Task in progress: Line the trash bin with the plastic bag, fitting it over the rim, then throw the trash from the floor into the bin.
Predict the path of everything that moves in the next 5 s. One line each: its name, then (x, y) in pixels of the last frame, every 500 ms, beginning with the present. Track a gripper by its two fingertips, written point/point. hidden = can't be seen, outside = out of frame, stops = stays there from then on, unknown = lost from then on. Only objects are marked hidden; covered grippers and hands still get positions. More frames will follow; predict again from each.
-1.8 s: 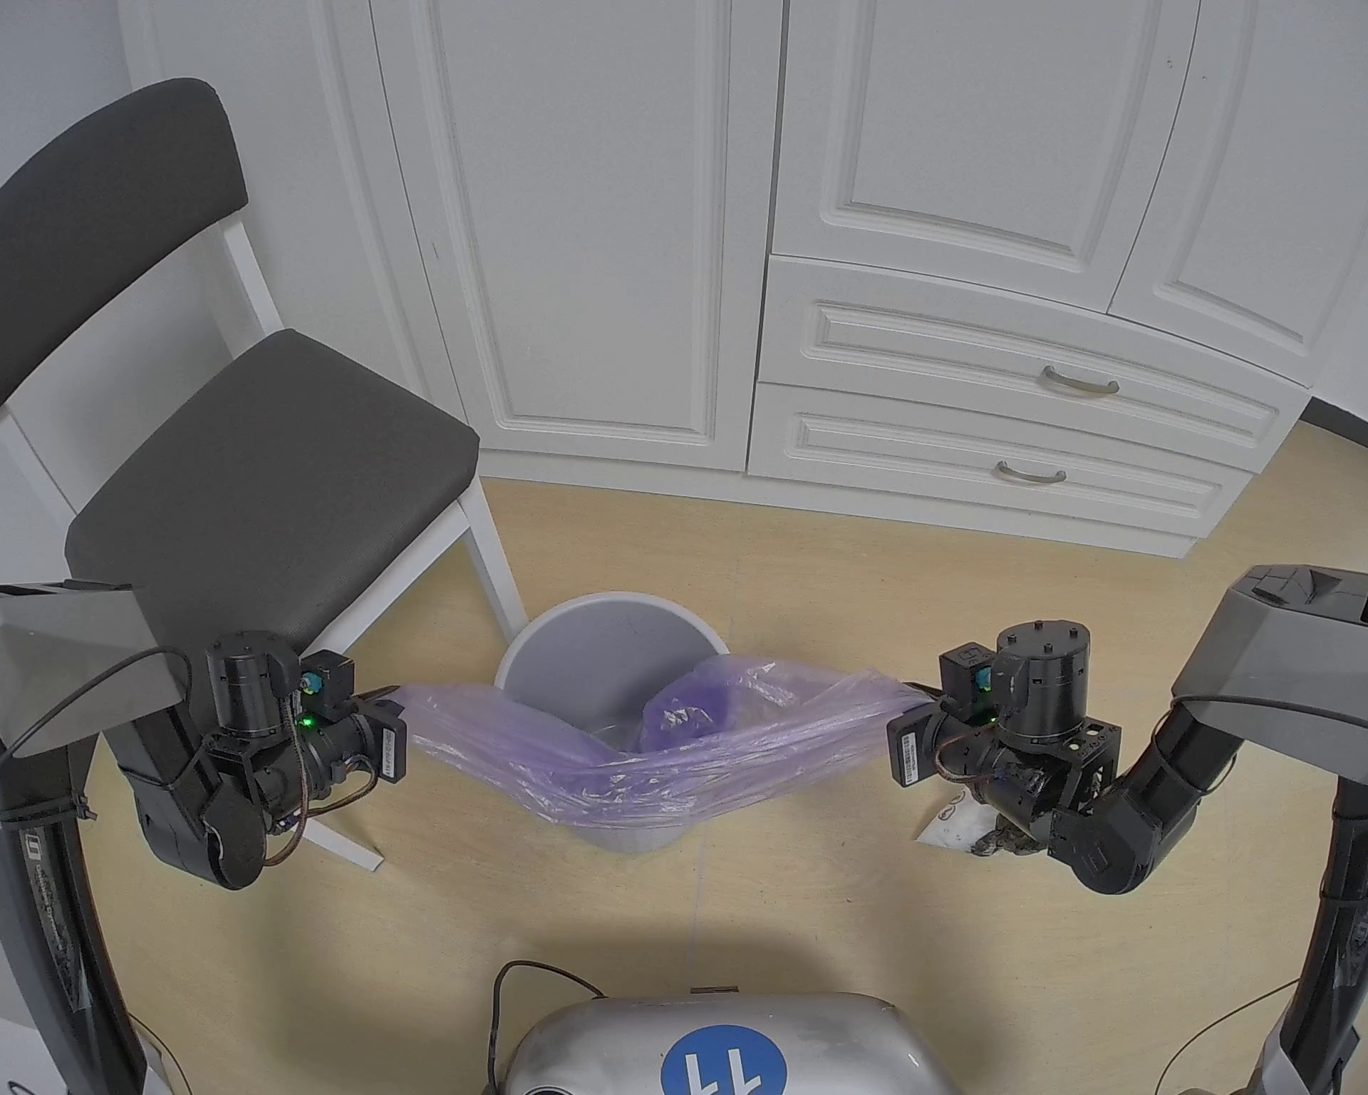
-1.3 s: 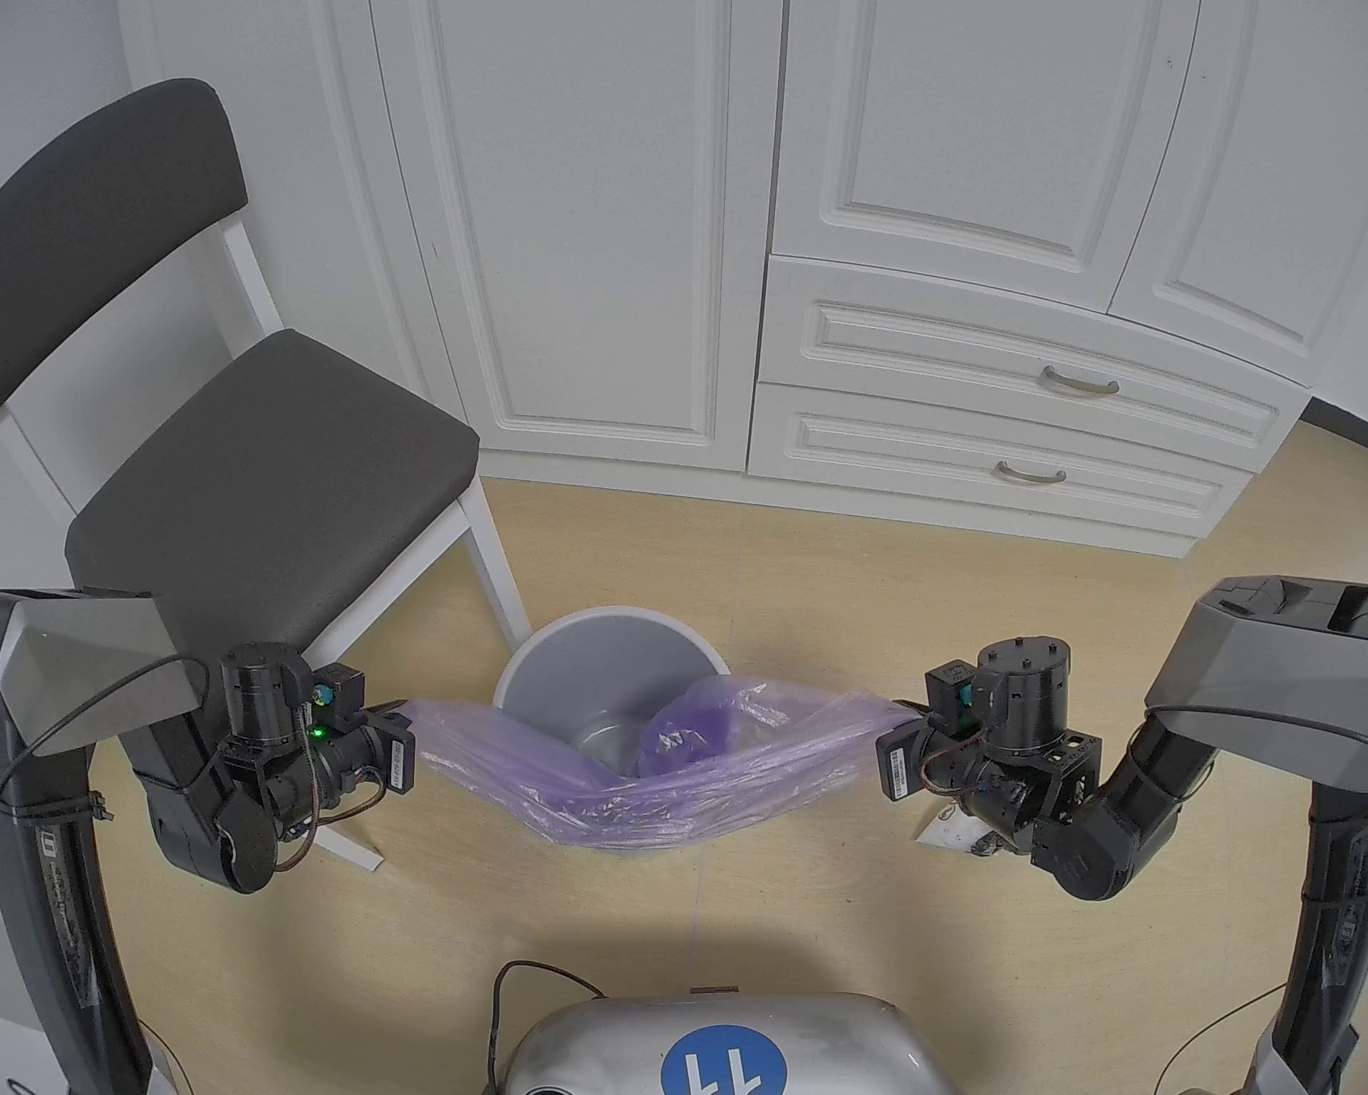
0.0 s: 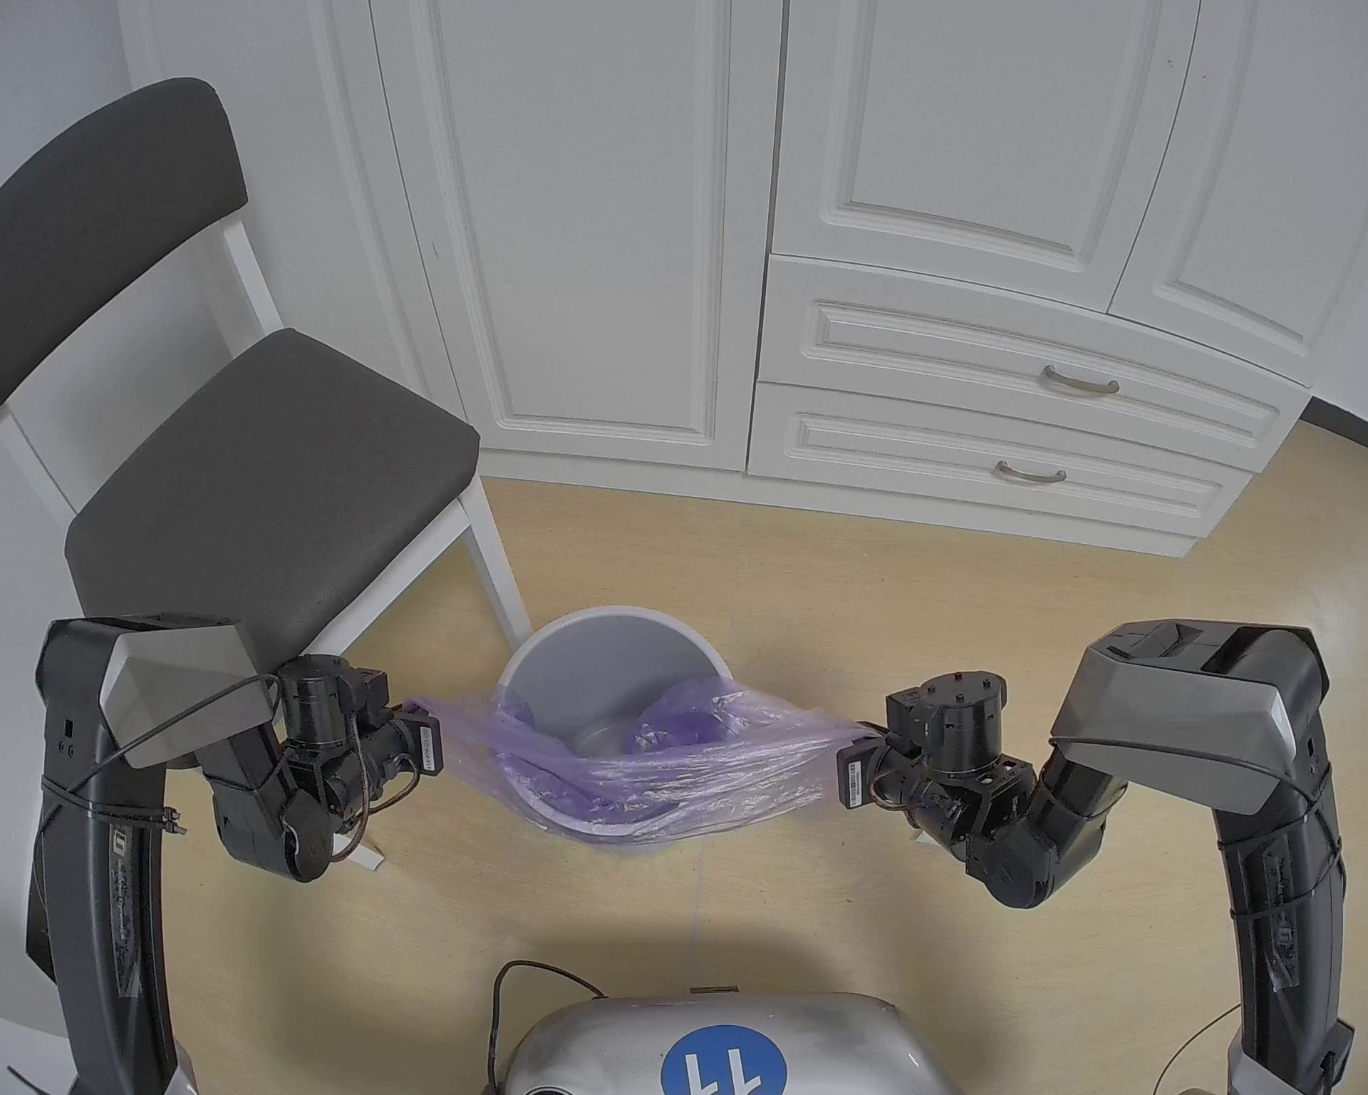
purple plastic bag: (635, 761) (637, 772) (652, 761) (660, 764) (662, 768) (660, 770) (652, 770) (650, 771) (648, 772) (645, 761) (639, 728)
robot's left gripper: (418, 703)/(423, 703) (417, 694)/(421, 695) (417, 697)/(422, 697) (416, 702)/(421, 702) (446, 708)/(451, 709) (422, 705)/(472, 716) (406, 719)/(490, 754) (396, 663)/(487, 710) (399, 630)/(496, 685) (396, 625)/(491, 678) (390, 622)/(485, 673)
robot's right gripper: (857, 730)/(861, 729) (823, 754)/(907, 721) (907, 738)/(965, 706) (936, 708)/(994, 680) (939, 642)/(1024, 611) (802, 711)/(901, 648) (669, 755)/(767, 666) (634, 797)/(715, 703) (606, 792)/(679, 705) (646, 738)/(650, 734) (635, 620)/(640, 617)

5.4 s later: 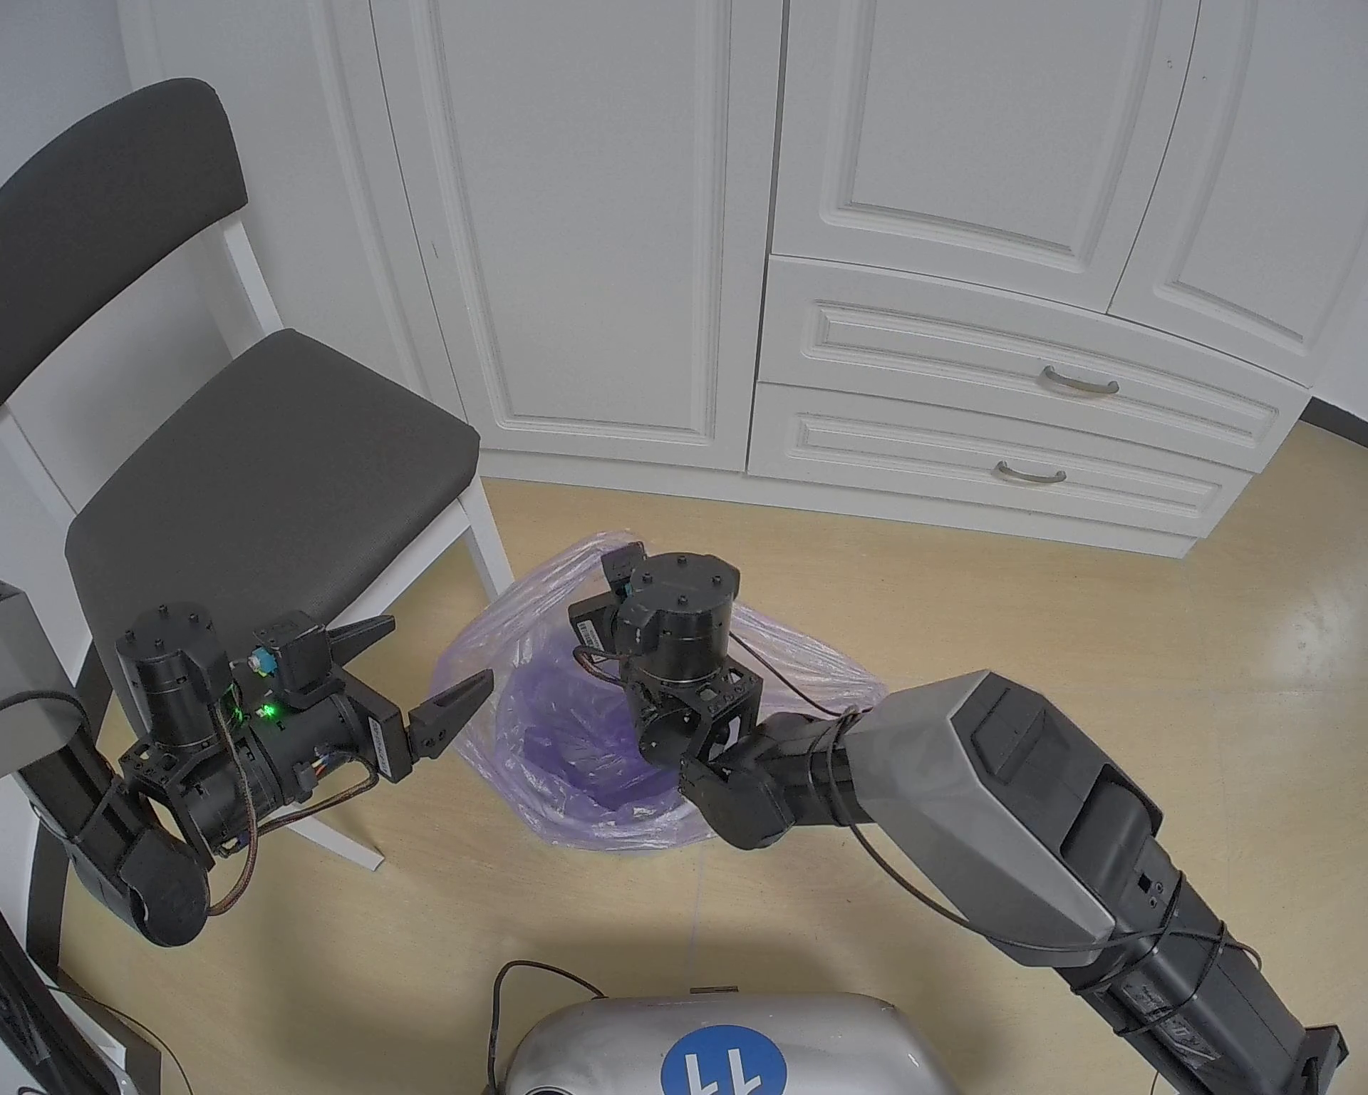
purple plastic bag: (637, 697) (632, 703) (628, 711) (628, 714) (628, 714) (627, 713) (622, 710) (620, 716) (638, 723) (647, 734) (644, 745)
gray trash bin: (616, 729) (616, 729) (616, 729) (616, 729) (616, 729) (616, 729) (616, 729) (616, 729) (632, 731) (638, 740) (635, 750)
robot's left gripper: (390, 622)/(485, 673) (396, 632)/(490, 683) (420, 658)/(517, 710) (442, 685)/(541, 719) (405, 650)/(503, 669) (396, 642)/(491, 654) (390, 643)/(483, 650) (386, 651)/(476, 653) (403, 681)/(491, 685) (410, 709)/(499, 717) (432, 747)/(524, 764)
robot's right gripper: (628, 552)/(633, 550) (583, 574)/(662, 545) (616, 653)/(718, 590) (705, 692)/(819, 658) (762, 712)/(867, 684) (764, 654)/(866, 642) (750, 626)/(847, 628) (726, 619)/(817, 630) (753, 621)/(838, 635) (748, 632)/(835, 646) (733, 616)/(823, 631)

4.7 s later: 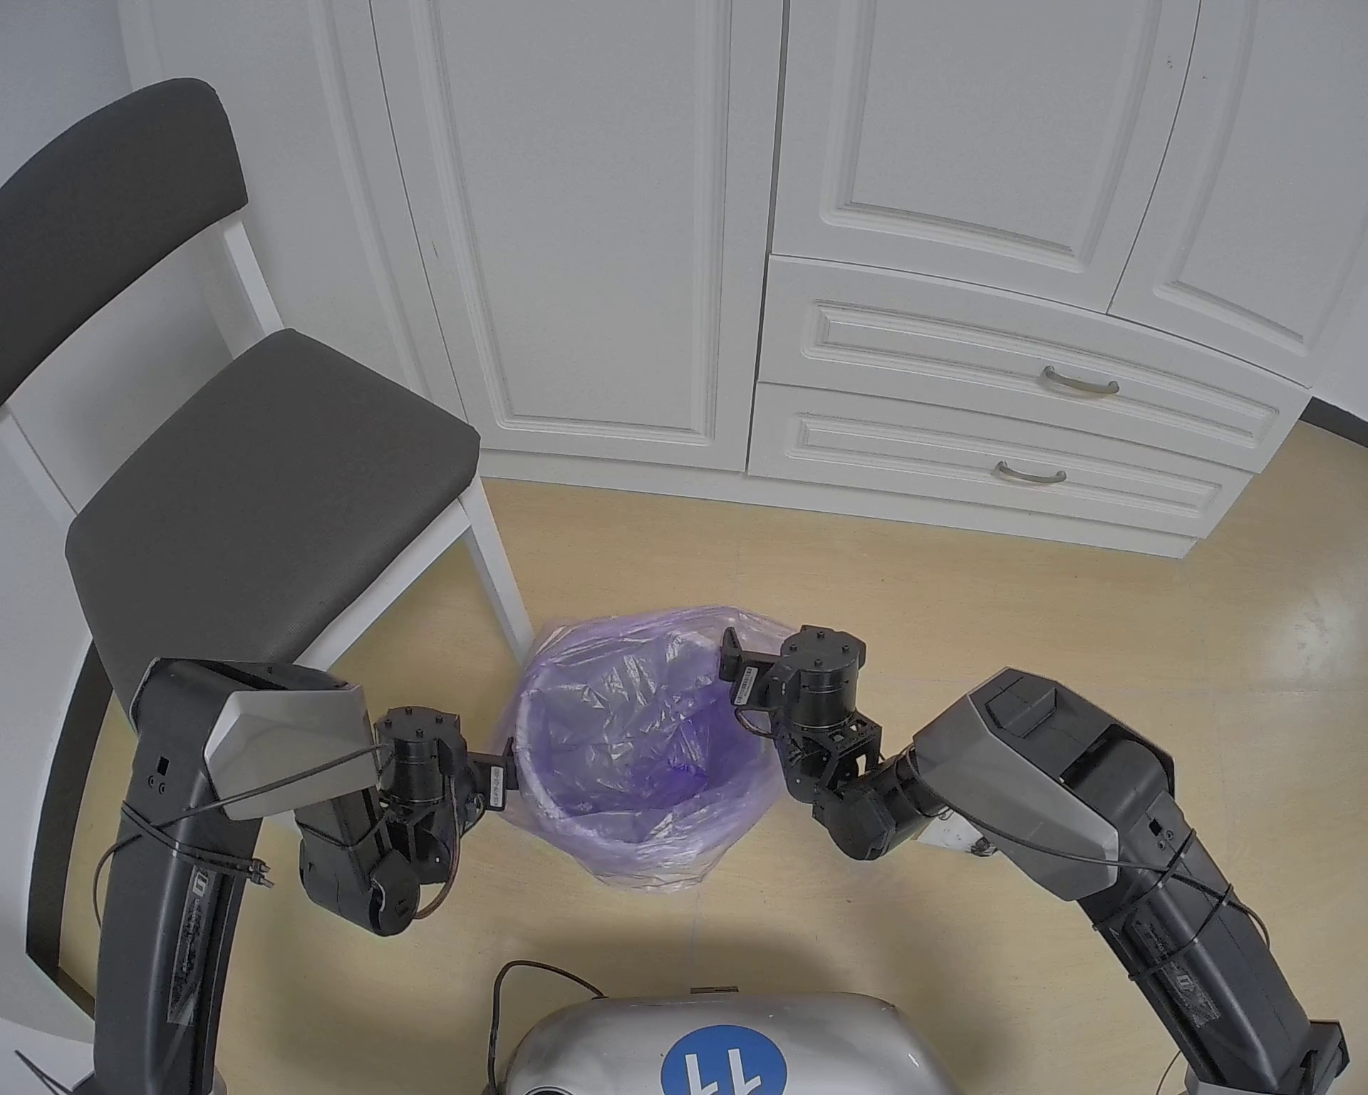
purple plastic bag: (646, 740) (643, 749) (631, 751) (626, 744) (628, 750) (630, 756) stops
robot's left gripper: (419, 729)/(510, 741) (423, 754)/(514, 771) (385, 743)/(474, 759) (381, 707)/(469, 716) (386, 700)/(472, 703) (385, 740)/(470, 746) (397, 755)/(485, 773) (401, 769)/(486, 790) (405, 779)/(489, 798) (396, 786)/(482, 811) (359, 750)/(454, 791)
robot's right gripper: (736, 632)/(825, 646) (737, 609)/(827, 626) (738, 616)/(828, 631) (748, 639)/(831, 659) (759, 649)/(838, 672) (764, 676)/(843, 696) (782, 684)/(869, 692) (776, 723)/(863, 721) (781, 755)/(867, 751) (813, 743)/(905, 730) (780, 731)/(875, 666)

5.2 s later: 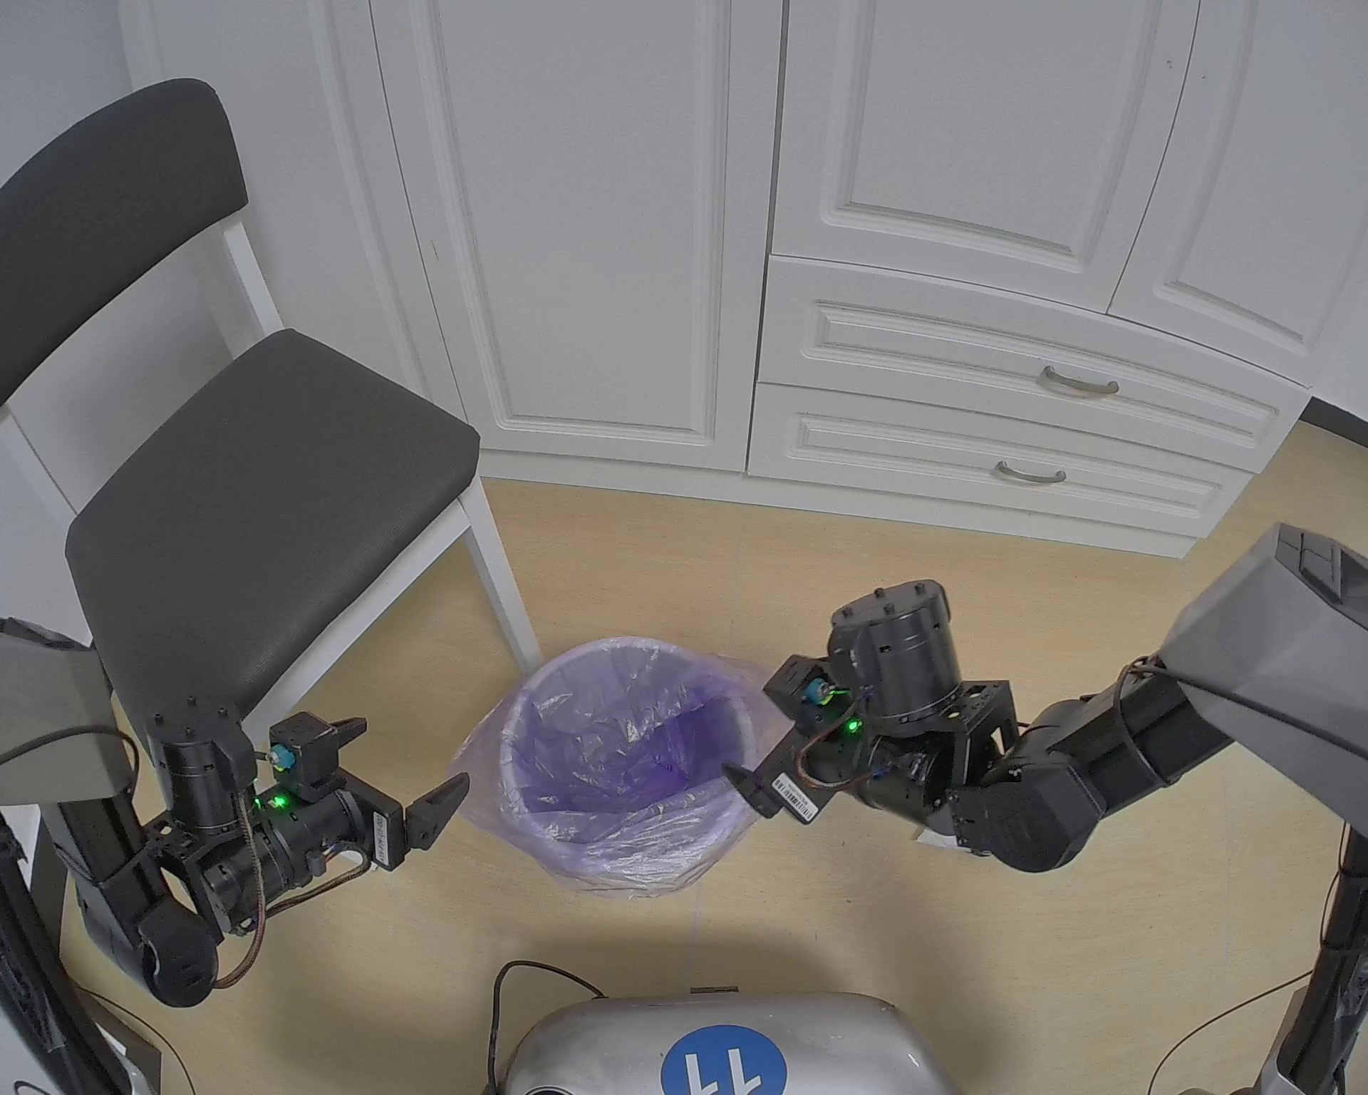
robot's left gripper: (363, 726)/(462, 778) (304, 600)/(413, 652) (241, 535)/(349, 572) (245, 539)/(352, 578) (249, 545)/(356, 583) stops
robot's right gripper: (732, 765)/(813, 671) (651, 848)/(687, 735) (624, 875)/(651, 769) (634, 894)/(658, 795) (650, 858)/(651, 853) (658, 934)/(658, 929) (635, 939)/(636, 934) (645, 988)/(645, 980) (619, 994)/(636, 883) (607, 971)/(628, 868) (624, 919)/(625, 914)

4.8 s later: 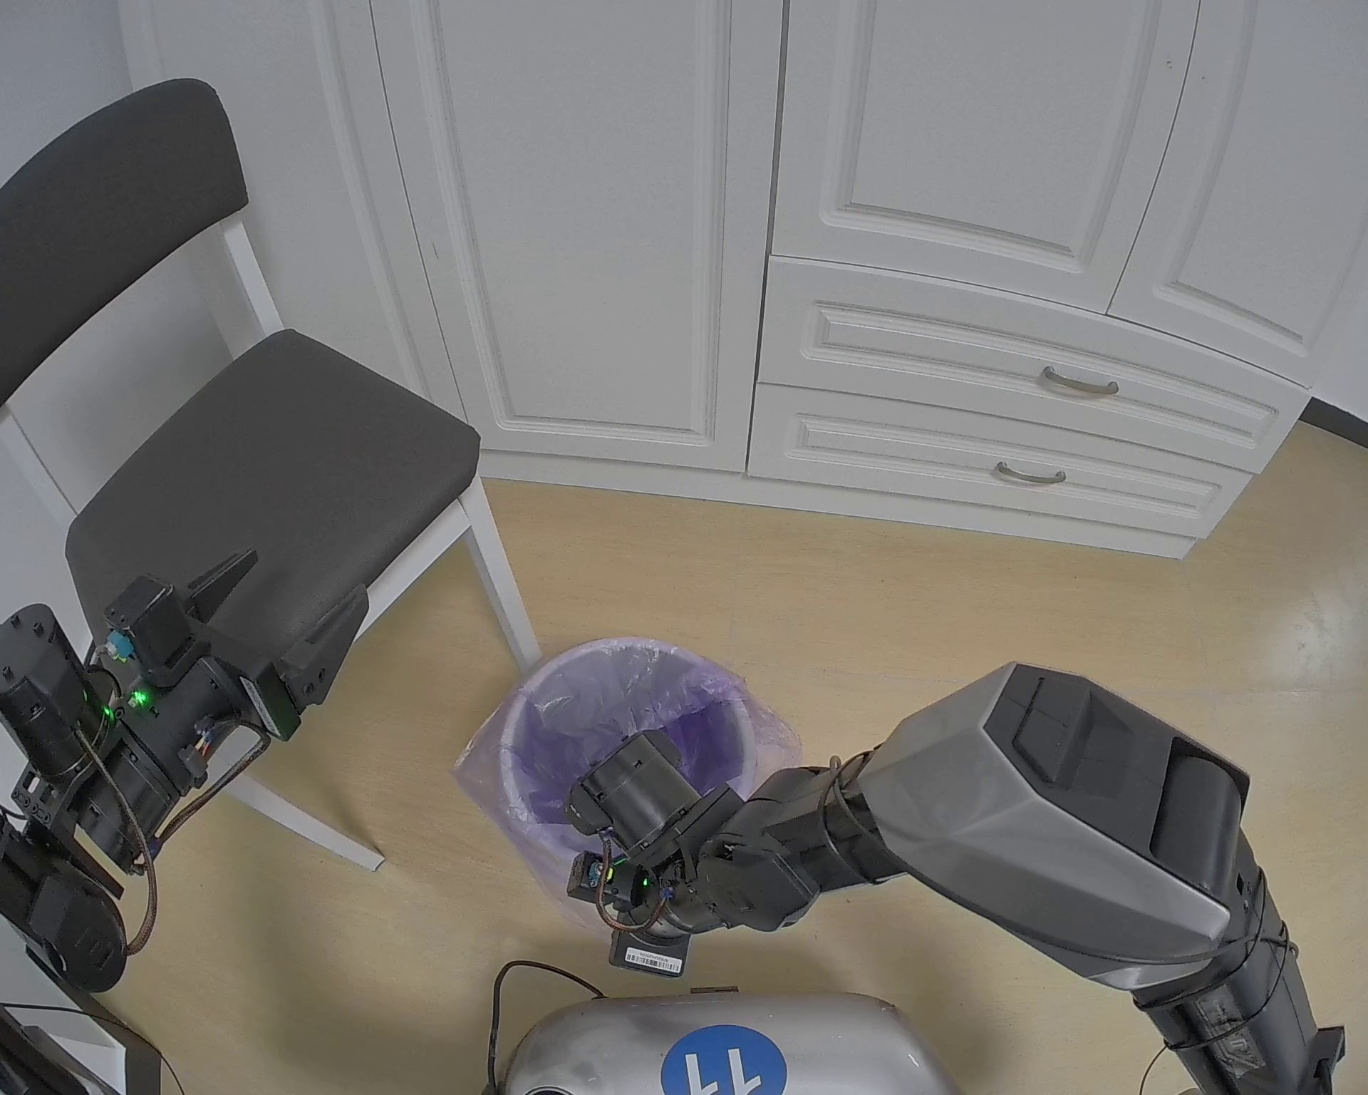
robot's left gripper: (251, 555)/(357, 591) (251, 556)/(357, 593) (254, 555)/(360, 592) (261, 565)/(366, 602) (264, 569)/(369, 606) (263, 569)/(368, 605) (268, 575)/(374, 613) (287, 596)/(393, 642) stops
robot's right gripper: (620, 933)/(627, 898) (622, 935)/(623, 930) (646, 913)/(648, 908) (697, 882)/(699, 878) (705, 885)/(706, 880) (715, 941)/(743, 849) (749, 928)/(780, 823) (669, 777)/(726, 667) (582, 732)/(639, 641) (593, 761)/(644, 676) (622, 724)/(628, 716)

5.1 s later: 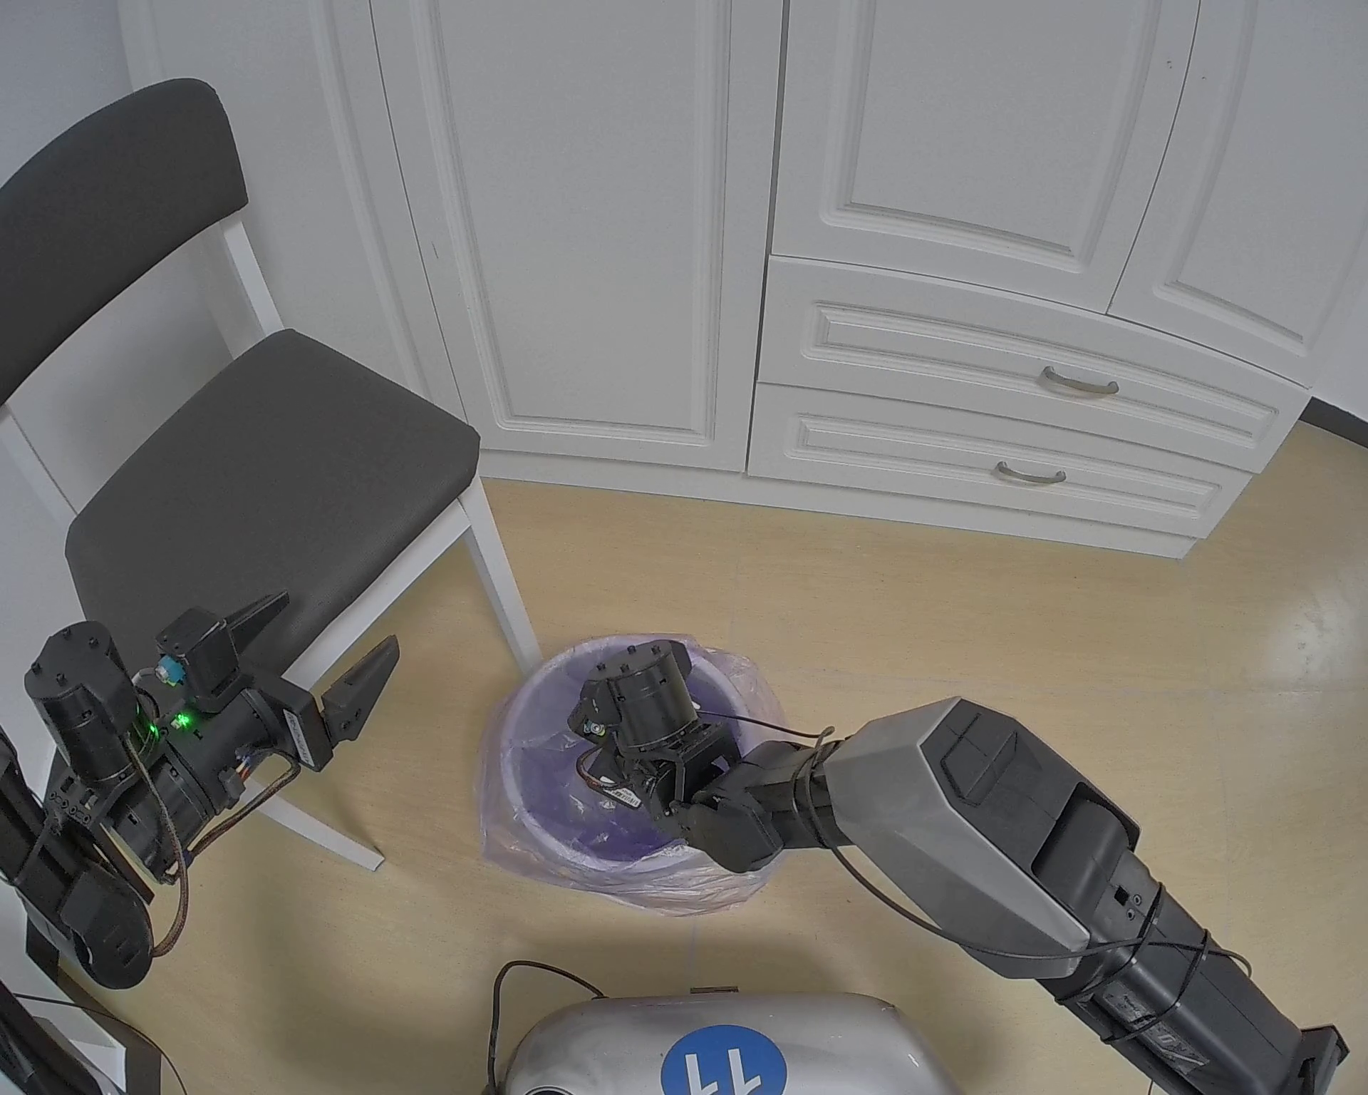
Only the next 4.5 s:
robot's left gripper: (284, 597)/(389, 641) (288, 602)/(394, 647) (296, 611)/(401, 657) (320, 644)/(425, 692) (389, 722)/(492, 770) (422, 733)/(525, 763) (412, 724)/(511, 740) (389, 713)/(486, 723) (383, 722)/(476, 726) (386, 747)/(475, 752)
robot's right gripper: (621, 716)/(624, 712) (548, 686)/(552, 682) (499, 746)/(529, 713) (484, 733)/(563, 650) (633, 726)/(750, 661) (804, 577)/(962, 472) (897, 616)/(1051, 487) (926, 598)/(1075, 478) stops

